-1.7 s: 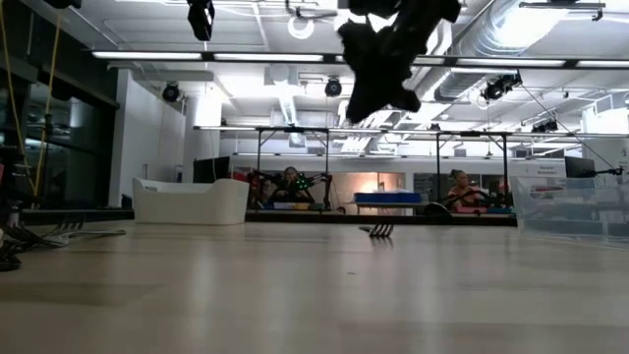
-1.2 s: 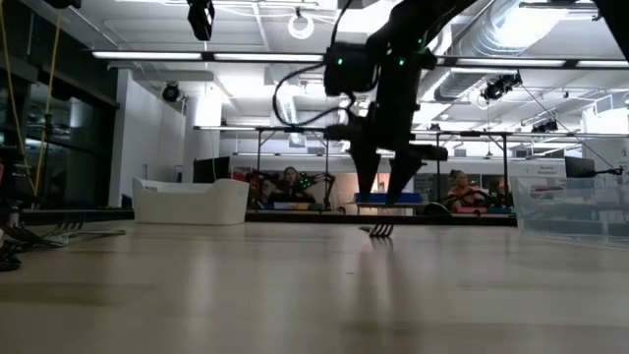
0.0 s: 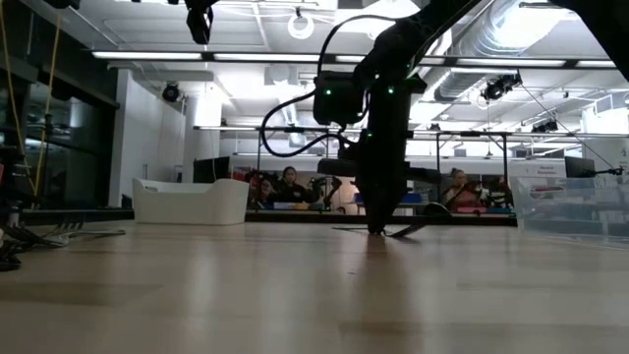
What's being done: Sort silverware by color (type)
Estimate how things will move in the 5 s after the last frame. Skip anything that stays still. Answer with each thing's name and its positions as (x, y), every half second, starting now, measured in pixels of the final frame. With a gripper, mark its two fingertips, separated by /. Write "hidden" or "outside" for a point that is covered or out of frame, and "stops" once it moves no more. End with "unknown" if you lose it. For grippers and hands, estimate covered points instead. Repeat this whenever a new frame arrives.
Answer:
black fork: (381, 231) (366, 150) (350, 68) (344, 11) (343, 4) (343, 4) hidden hidden hidden (594, 170) (592, 171)
robot's right gripper: (382, 236)/(383, 236) (424, 216)/(424, 216) (355, 114)/(355, 114) outside outside outside outside (493, 87)/(493, 87) (601, 114)/(601, 114) outside outside

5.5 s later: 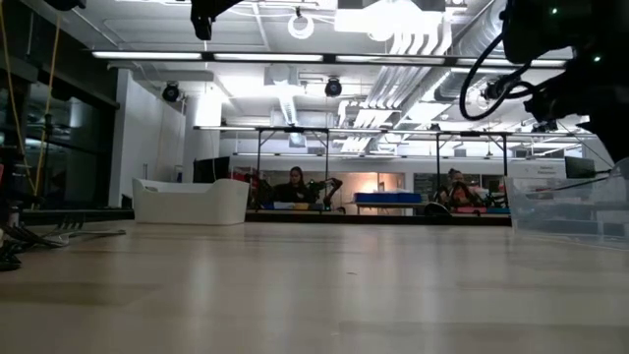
black fork: (592, 182) (590, 187) (588, 195) (586, 203) (585, 209) stops
robot's left gripper: outside outside outside outside outside outside outside (261, 21)/outside (113, 178)/(144, 163) (83, 231)/(117, 229) (75, 241)/(106, 241)
robot's right gripper: outside outside outside (624, 155)/outside (390, 36)/(396, 55) outside outside outside outside/(357, 2) outside/(358, 6) outside/(359, 10)

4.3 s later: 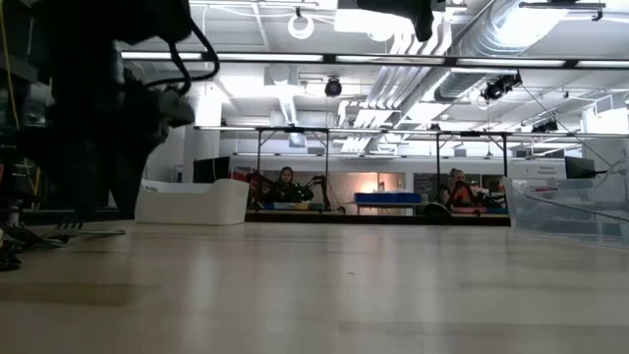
black fork: (71, 235) (73, 235) (75, 235) (86, 234) (234, 165) (256, 91) (278, 18) (292, 5) (289, 6) (286, 8) (292, 14)
robot's left gripper: (90, 221)/(124, 215) (71, 241)/(107, 241) (91, 241)/(96, 241) (109, 237)/(109, 237) (269, 176)/(269, 176) outside outside outside outside outside outside

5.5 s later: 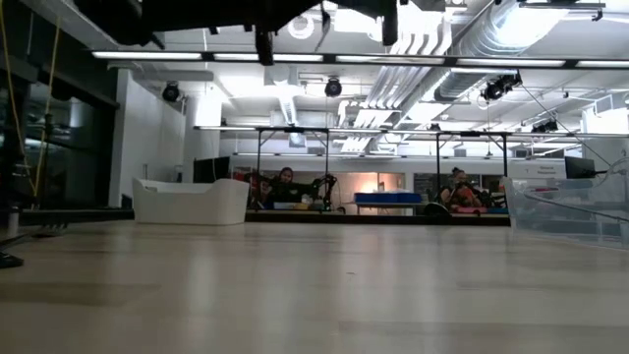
robot's left gripper: outside outside (340, 0)/outside (312, 20)/(314, 6) (307, 22)/(307, 21) (303, 25)/(303, 24) (280, 13)/(280, 13) outside outside stops
robot's right gripper: outside outside outside outside outside outside outside/(347, 11) outside outside outside outside

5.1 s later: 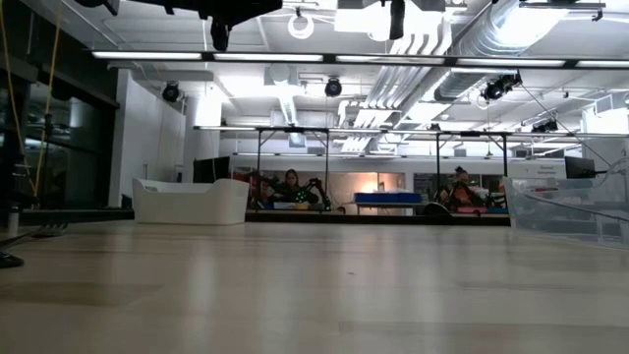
black fork: hidden (324, 6) (397, 35) (394, 33) (393, 33) (526, 57) hidden hidden hidden hidden hidden
robot's left gripper: (283, 5)/(283, 1) (250, 11)/outside outside outside outside outside outside outside outside outside outside
robot's right gripper: outside outside (420, 8)/(420, 8) (416, 3)/(416, 3) (415, 4)/(415, 4) (516, 31)/(516, 31) (576, 87)/(576, 87) (626, 127)/(626, 127) (612, 130)/(611, 131) (626, 120)/(620, 130) (358, 18)/(362, 52)

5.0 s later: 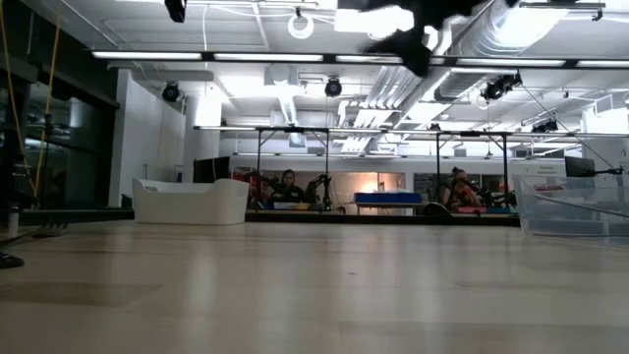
silver utensil: hidden hidden hidden hidden hidden hidden hidden hidden hidden (446, 189) (278, 79)
robot's right gripper: (358, 18)/(362, 52) outside outside outside (582, 1)/(606, 61) outside outside outside outside (389, 186)/(389, 186) (286, 44)/(286, 44)

